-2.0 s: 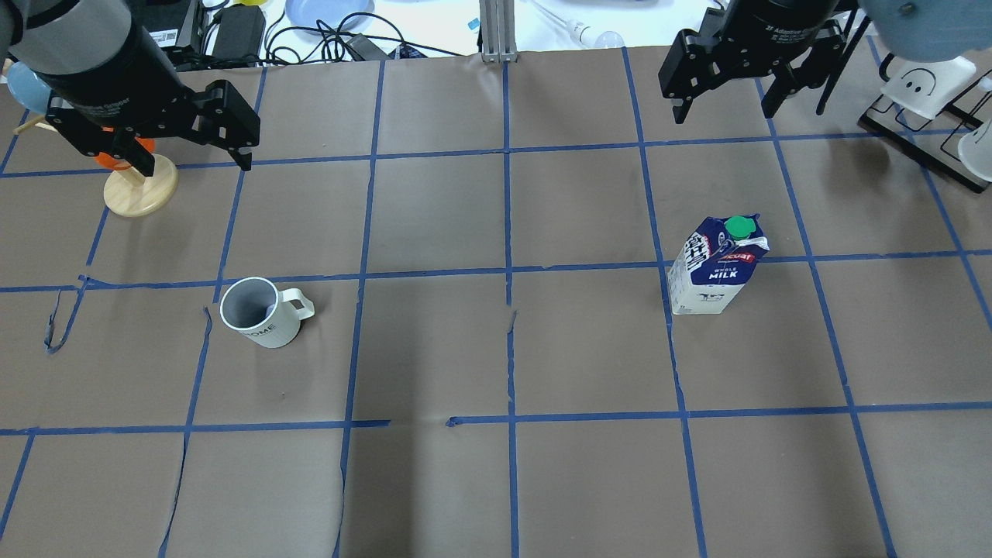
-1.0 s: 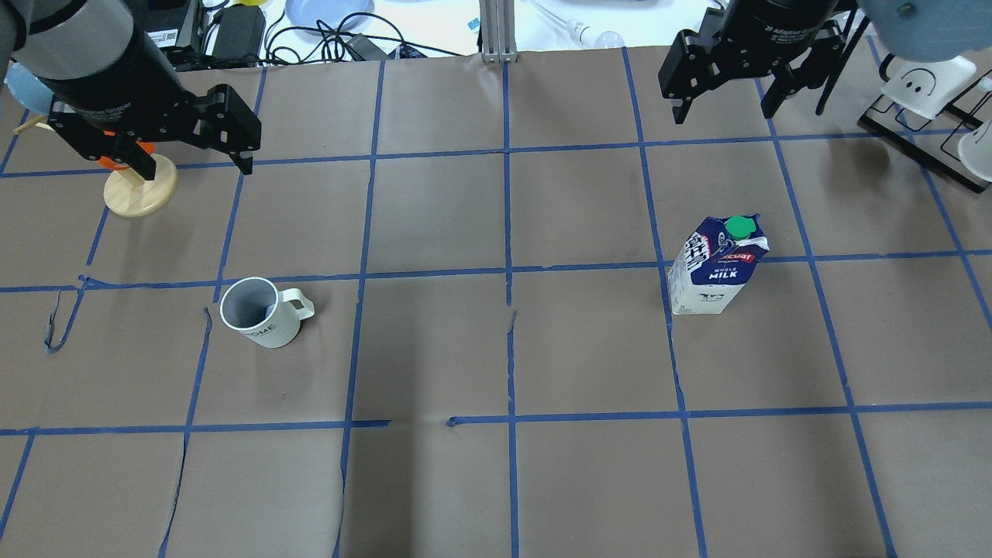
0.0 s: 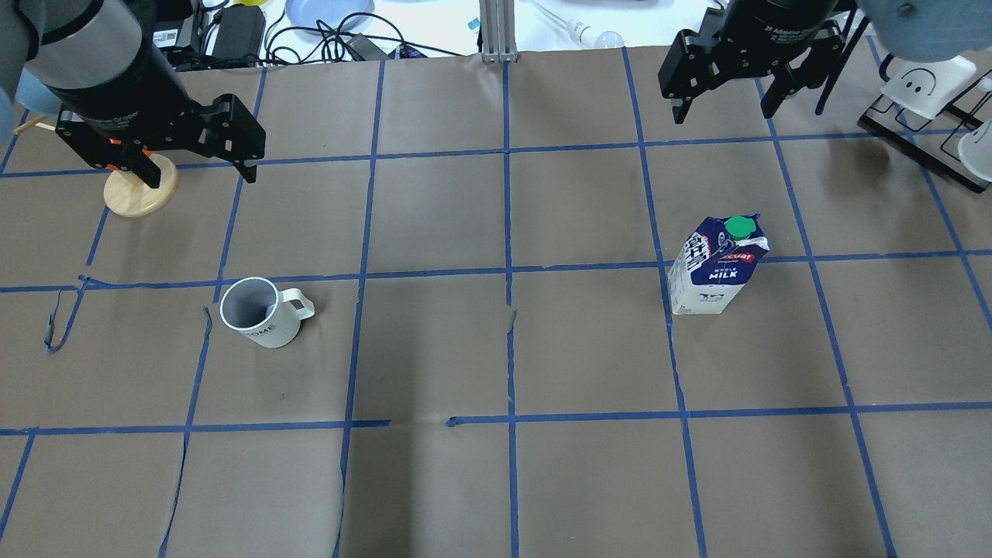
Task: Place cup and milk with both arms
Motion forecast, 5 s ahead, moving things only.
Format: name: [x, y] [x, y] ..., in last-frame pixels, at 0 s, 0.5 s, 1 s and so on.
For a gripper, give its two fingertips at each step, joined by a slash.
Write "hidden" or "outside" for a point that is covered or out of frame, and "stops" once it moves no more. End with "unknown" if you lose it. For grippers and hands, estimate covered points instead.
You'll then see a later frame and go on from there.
white mug: [265, 312] [265, 312] [265, 312] [265, 312] [265, 312] [270, 310] [283, 304] [369, 292] [467, 302] [505, 323] [511, 334]
robot's left gripper: [161, 181]/[249, 175] [156, 173]/[244, 172] [114, 196]/[193, 192] [164, 265]/[224, 260] [198, 299]/[251, 293] [219, 311]/[258, 305] [251, 307]/[254, 307] [329, 293]/[332, 293] [436, 305]/[439, 304] [482, 332]/[485, 331] [477, 342]/[489, 339]
robot's right gripper: [680, 116]/[762, 112] [681, 115]/[763, 111] [681, 115]/[762, 111] [681, 115]/[762, 111] [680, 116]/[762, 112] [681, 117]/[762, 112] [682, 120]/[763, 115] [682, 126]/[765, 121] [682, 128]/[764, 123] [687, 150]/[766, 143] [700, 161]/[778, 156]

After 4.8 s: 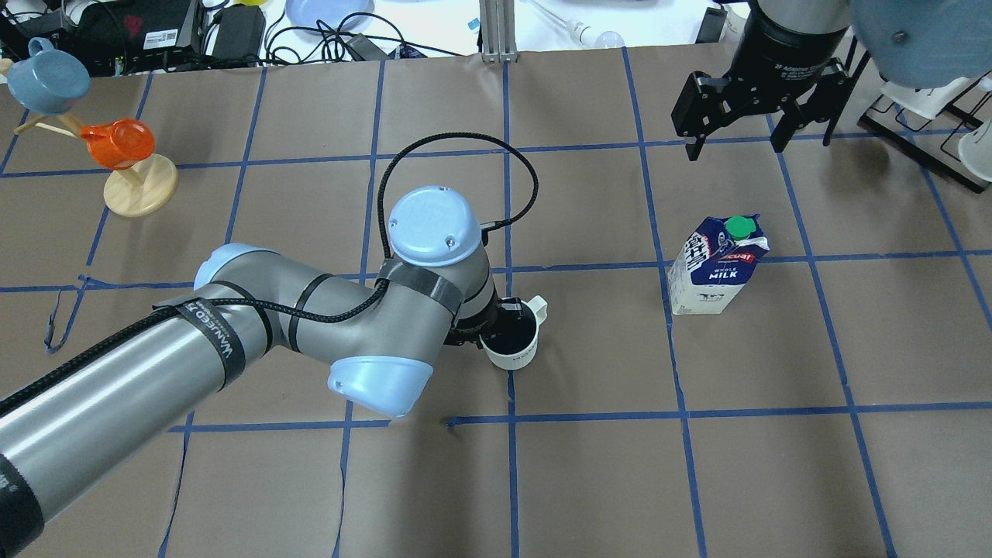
blue and white milk carton: [716, 265] [716, 265] [716, 265] [716, 265] [714, 268] [714, 264] [688, 249] [627, 281] [582, 313] [578, 321] [580, 321]
robot's left gripper: [482, 342]/[486, 341] [462, 332]/[494, 324] [395, 263]/[448, 253] [265, 194]/[332, 188] [197, 169]/[280, 162] [161, 165]/[247, 157] [153, 154]/[239, 149] stops
robot's right gripper: [694, 154]/[772, 147] [701, 184]/[774, 179] [698, 222]/[766, 216] [703, 239]/[770, 233] [708, 254]/[756, 250] [717, 251]/[745, 248] [692, 228]/[721, 227] [613, 259]/[642, 259] [572, 298]/[602, 298] [568, 306]/[598, 306] [553, 297]/[621, 296]

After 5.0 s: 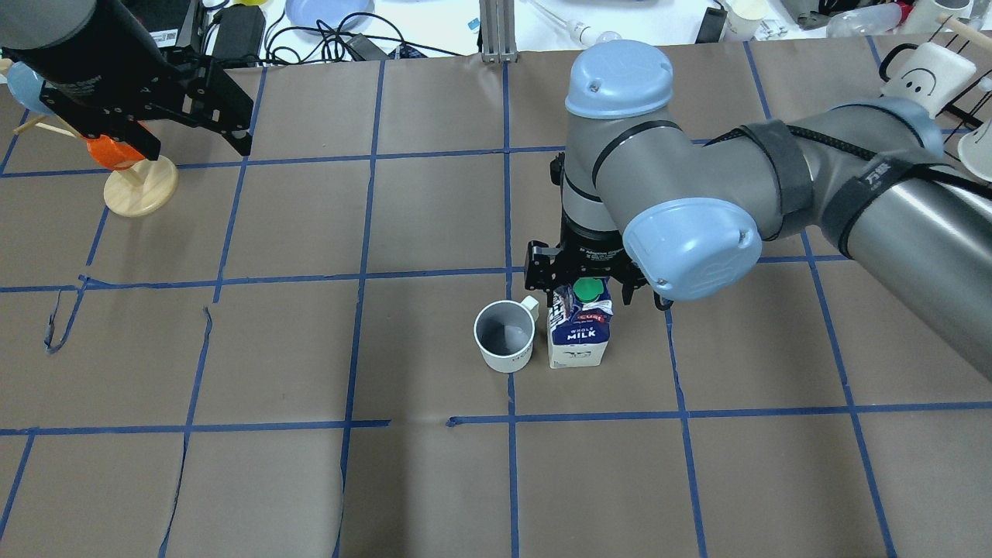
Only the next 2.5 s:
robot's right gripper: [554, 299]/[619, 298] [569, 221]/[645, 221] [666, 148]/[751, 160] [682, 123]/[769, 133] [657, 125]/[745, 119] [647, 132]/[734, 122]

